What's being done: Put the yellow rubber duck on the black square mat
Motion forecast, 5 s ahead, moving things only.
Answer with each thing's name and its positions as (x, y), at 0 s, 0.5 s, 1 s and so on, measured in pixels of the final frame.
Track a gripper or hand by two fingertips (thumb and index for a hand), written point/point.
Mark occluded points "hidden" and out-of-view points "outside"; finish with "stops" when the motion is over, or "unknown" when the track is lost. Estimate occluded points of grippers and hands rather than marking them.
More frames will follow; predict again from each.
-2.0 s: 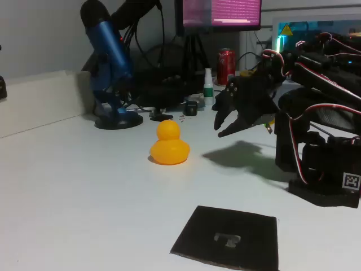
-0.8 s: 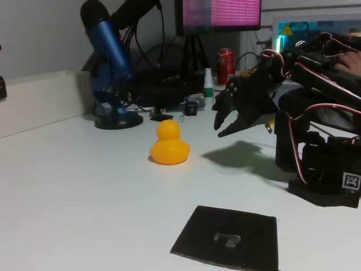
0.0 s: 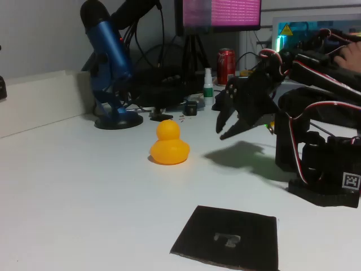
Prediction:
human hand on the left: (335, 59)/(341, 51) (300, 53)/(293, 38) (280, 35)/(272, 39) (279, 34)/(270, 39) (279, 33)/(270, 38) (280, 33)/(271, 37) (278, 33)/(269, 38) (275, 34)/(266, 39) (273, 37)/(265, 36) (274, 36)/(263, 34) (276, 35)/(261, 33)
human hand on the right: outside outside outside outside (340, 32)/(328, 45) (326, 64)/(321, 78) (324, 67)/(319, 81) (321, 68)/(318, 82) (319, 69)/(322, 84) (319, 70)/(321, 84) (320, 72)/(321, 84)
gripper: (221, 138)/(220, 136) (205, 96)/(203, 94) (181, 83)/(180, 81) (168, 82)/(166, 80) (171, 80)/(170, 77) (177, 78)/(175, 76) (178, 78)/(176, 76) (161, 86)/(159, 84) (162, 92)/(159, 90) (161, 93)/(146, 82) (165, 93)/(138, 74)

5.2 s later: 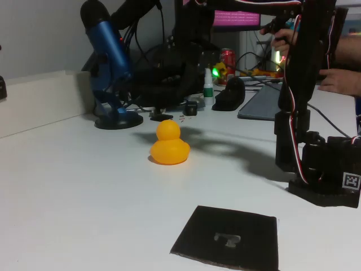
human hand on the left: (276, 34)/(261, 32) (276, 32)/(261, 29) (275, 34)/(259, 31) (277, 36)/(262, 36) (280, 37)/(264, 40) (279, 42)/(265, 46) (276, 47)/(263, 52) (275, 47)/(263, 52) (275, 46)/(264, 51) (274, 48)/(262, 53) (271, 49)/(259, 54)
gripper: (176, 93)/(152, 76) (177, 80)/(157, 60) (173, 85)/(150, 67) (177, 103)/(150, 89) (187, 96)/(159, 85) (193, 113)/(164, 108) (190, 124)/(157, 123) (188, 126)/(154, 125) (191, 123)/(159, 123) (193, 122)/(162, 120) (185, 128)/(156, 127)

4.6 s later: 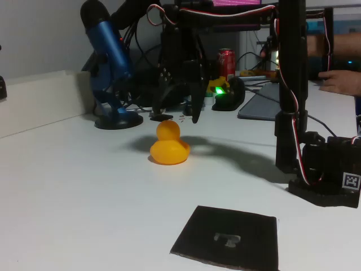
human hand on the left: (274, 49)/(262, 54) (271, 49)/(258, 54) (270, 52)/(258, 58) (270, 51)/(258, 57) (269, 50)/(257, 56) (269, 49)/(256, 55) (268, 51)/(255, 56) (268, 54)/(255, 59) stops
gripper: (193, 125)/(163, 124) (184, 126)/(154, 125) (185, 133)/(156, 133) (185, 132)/(156, 132) (190, 130)/(162, 129) (183, 128)/(156, 126) (181, 127)/(154, 124) (183, 136)/(157, 134) (184, 137)/(157, 136) (185, 142)/(158, 141) (185, 142)/(159, 141)

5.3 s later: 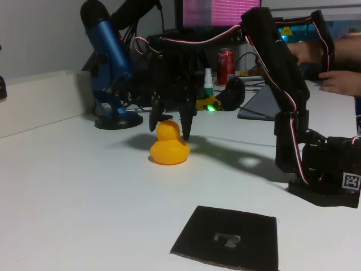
yellow rubber duck: (169, 145) (175, 146) (176, 147) (171, 125) (173, 95) (161, 79) (187, 112) (221, 158) (230, 181) (232, 194) (234, 207)
human hand on the left: (269, 55)/(258, 62) (270, 55)/(262, 63) (270, 55)/(263, 63) (271, 40)/(262, 45) (280, 26)/(271, 29) (294, 28)/(284, 23) outside outside outside outside outside
gripper: (185, 142)/(159, 141) (185, 143)/(171, 143) (185, 143)/(173, 143) (179, 122)/(167, 120) (186, 92)/(173, 88) (165, 72)/(146, 64) (191, 112)/(169, 110) (226, 158)/(209, 167) (229, 164)/(214, 175) (237, 179)/(224, 193) (233, 183)/(218, 196)

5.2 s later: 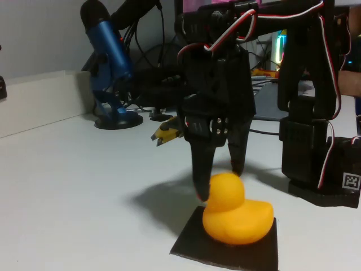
human hand on the left: outside outside outside outside (300, 29)/(283, 24) (294, 38)/(278, 35) (305, 54)/(285, 53) (316, 71)/(292, 71) (319, 75)/(293, 76) stops
gripper: (233, 183)/(215, 200) (235, 182)/(206, 210) (236, 160)/(206, 180) (220, 111)/(182, 109) (205, 81)/(170, 69) (191, 101)/(173, 92) (201, 135)/(198, 133) (210, 150)/(206, 147) stops

